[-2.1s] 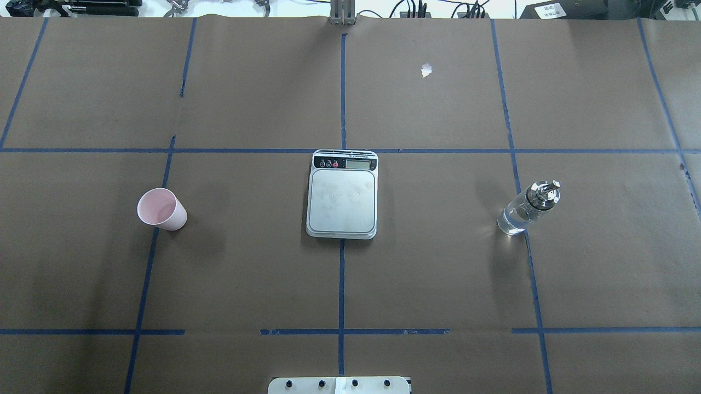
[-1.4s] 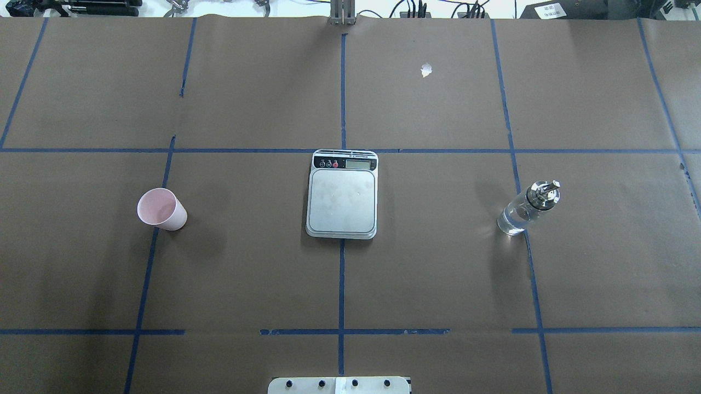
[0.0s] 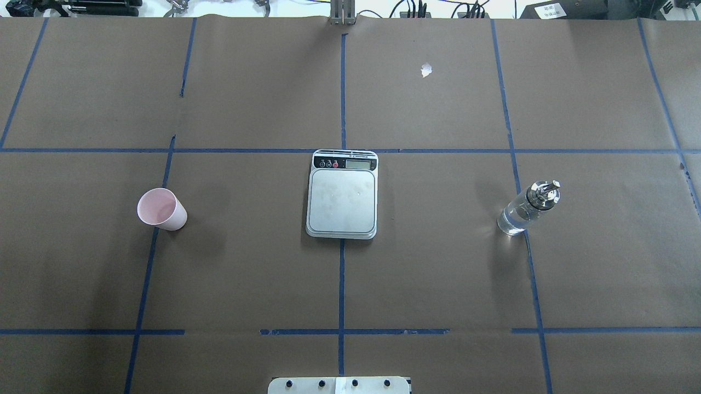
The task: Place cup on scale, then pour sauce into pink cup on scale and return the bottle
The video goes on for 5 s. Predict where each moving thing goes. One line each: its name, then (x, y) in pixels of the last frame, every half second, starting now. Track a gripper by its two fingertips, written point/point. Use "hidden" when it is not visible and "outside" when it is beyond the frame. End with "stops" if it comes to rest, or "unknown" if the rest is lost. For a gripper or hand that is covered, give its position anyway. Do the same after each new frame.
robot's left gripper: outside outside outside outside outside outside outside/(8, 82) (50, 132)/(81, 134) (116, 184)/(139, 183) (131, 204)/(152, 202) (138, 213)/(156, 212)

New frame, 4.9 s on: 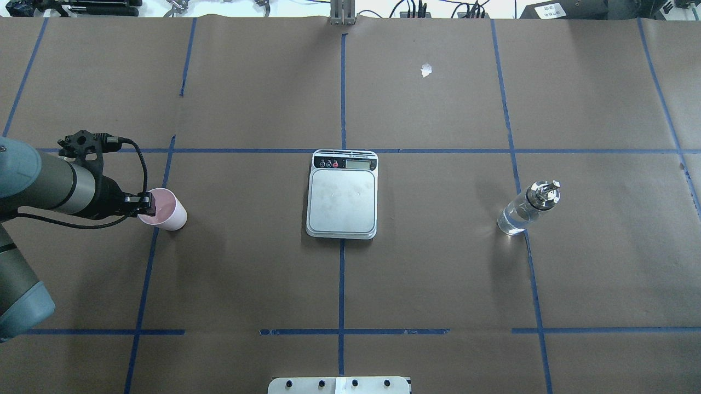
pink cup: (162, 209) (171, 207) (217, 186) (282, 165) (321, 179) (335, 189) stops
robot's left gripper: (137, 212)/(156, 211) (148, 213)/(149, 213) (199, 185)/(200, 185) (266, 160)/(267, 160) (306, 182)/(307, 182) (318, 187)/(320, 187) (323, 186)/(325, 186) (306, 182)/(338, 182) (224, 116)/(272, 123) (2, 18)/(51, 47) outside
robot's right gripper: outside outside outside outside outside outside outside outside outside (644, 106)/(687, 112) (613, 158)/(661, 166)

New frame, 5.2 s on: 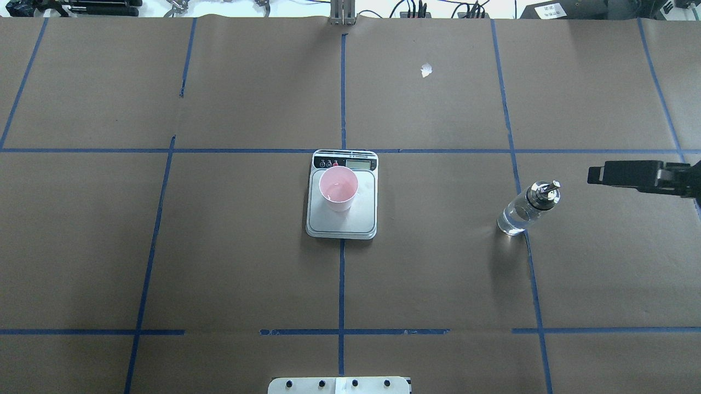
clear bottle with metal spout: (528, 208) (528, 208) (528, 208) (528, 208) (528, 208) (528, 208) (528, 208) (528, 208) (528, 208) (525, 206) (519, 195)
robot's right gripper: (591, 174)/(643, 182) (542, 207)/(596, 211) (517, 225)/(562, 225) (509, 232)/(553, 231) (500, 236)/(541, 234) (504, 226)/(545, 225) (506, 216)/(548, 215) (504, 206)/(546, 206) (506, 204)/(547, 203) (504, 198)/(533, 198) (498, 187)/(528, 187)

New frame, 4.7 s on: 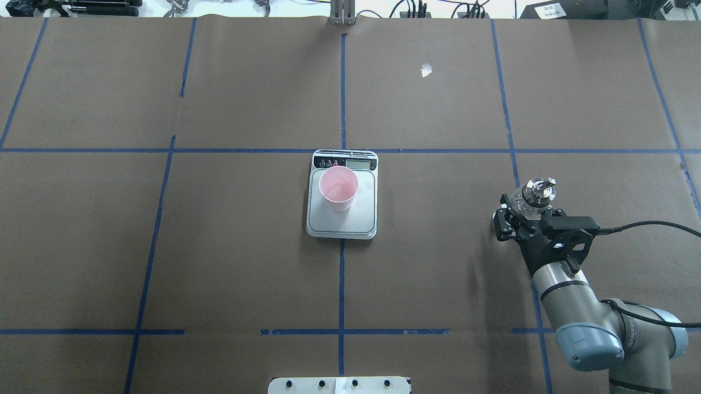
clear bottle with metal spout: (524, 205) (514, 191) (488, 184) (461, 176) (446, 167) (435, 161) (423, 152) (415, 145) (413, 142) stops
robot's right gripper: (503, 196)/(533, 196) (493, 184)/(524, 183) (473, 178)/(506, 173) (442, 169)/(474, 158) (432, 163)/(458, 148) (427, 158)/(447, 140) (414, 151)/(430, 134) (407, 142)/(419, 125) (408, 139)/(416, 124) (408, 135)/(413, 120) (409, 133)/(414, 119)

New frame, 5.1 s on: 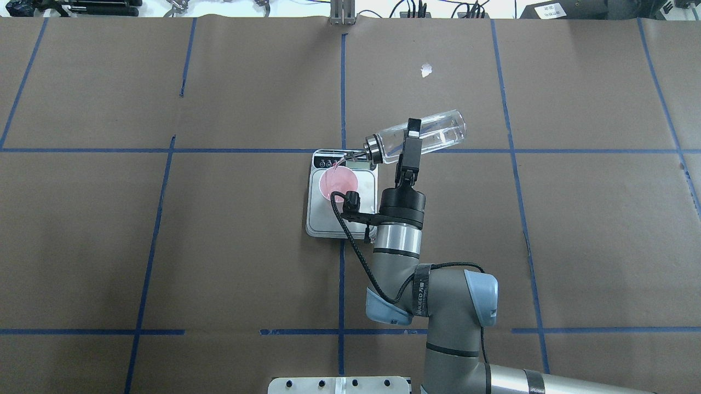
clear bottle with metal spout: (415, 137) (416, 136) (417, 136) (419, 140) (420, 144) (411, 154) (399, 168) (434, 173) (491, 175) (531, 182) (536, 190)
robot's right gripper: (410, 133)/(414, 119) (411, 132)/(415, 118) (411, 132)/(416, 118) (412, 132)/(418, 117) (415, 137)/(427, 123) (400, 149)/(419, 134) (383, 162)/(411, 148) (416, 167)/(449, 158) (470, 167)/(503, 163) (510, 174)/(542, 172) (515, 182)/(546, 181)

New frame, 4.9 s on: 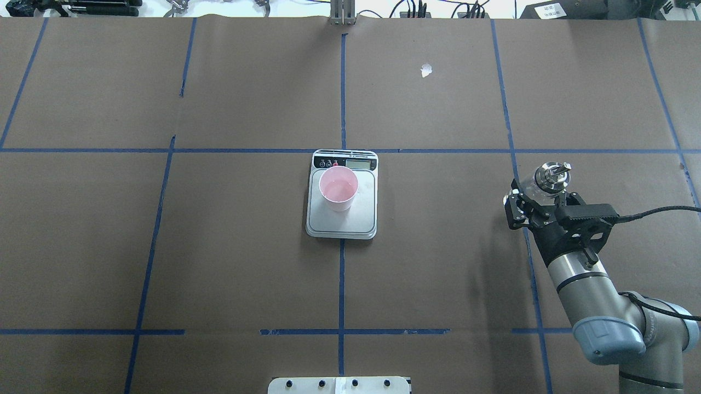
clear bottle with metal spout: (537, 189) (534, 195) (530, 198) (530, 198) (530, 199) (530, 200) (530, 201) (530, 202) (529, 203) (526, 207) (525, 211)
robot's right gripper: (515, 181)/(546, 180) (513, 188)/(543, 187) (509, 193)/(538, 191) (509, 193)/(538, 192) (509, 194)/(538, 192) (509, 196)/(539, 194) (504, 200)/(545, 198) (503, 199)/(544, 197) (500, 201)/(542, 198) (497, 214)/(539, 210) (497, 222)/(540, 217)

